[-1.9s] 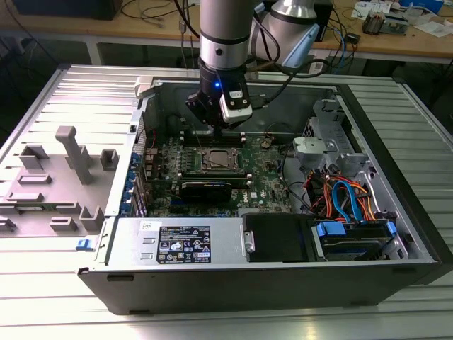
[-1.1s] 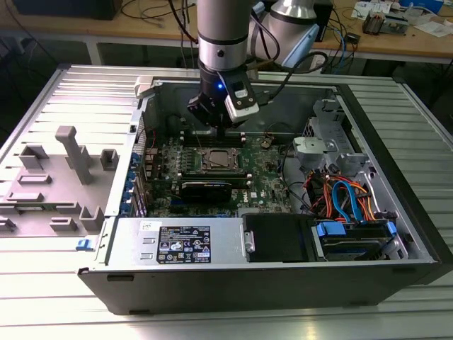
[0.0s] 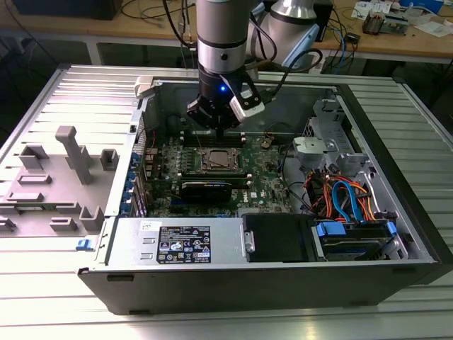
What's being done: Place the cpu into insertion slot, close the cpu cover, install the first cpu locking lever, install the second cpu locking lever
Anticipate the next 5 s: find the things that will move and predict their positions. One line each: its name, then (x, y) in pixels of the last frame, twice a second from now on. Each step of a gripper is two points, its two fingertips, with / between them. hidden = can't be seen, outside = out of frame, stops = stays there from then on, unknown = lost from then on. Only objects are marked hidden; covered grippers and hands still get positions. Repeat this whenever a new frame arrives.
gripper: (219, 139)/(219, 139) (216, 139)/(216, 139) (215, 139)/(215, 139) (215, 139)/(215, 139) (214, 139)/(214, 139) (211, 139)/(211, 139) (207, 139)/(206, 139) (203, 139)/(203, 139) (196, 139)/(196, 139) (193, 139)/(192, 139) (192, 139)/(192, 139)

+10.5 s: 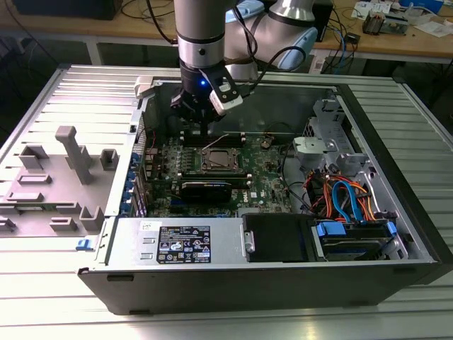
gripper: (203, 133)/(203, 133) (204, 133)/(203, 133) (204, 133)/(203, 133) (204, 133)/(203, 133) (204, 133)/(204, 133) (205, 135)/(205, 135) (209, 137)/(209, 137) stops

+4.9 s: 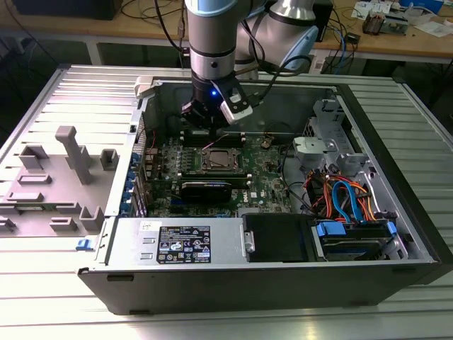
gripper: (212, 138)/(212, 138) (213, 139)/(213, 139) (214, 139)/(214, 139) (216, 139)/(216, 139) (217, 138)/(217, 138) (218, 138)/(218, 138) (220, 139)/(220, 139) (222, 140)/(221, 140) stops

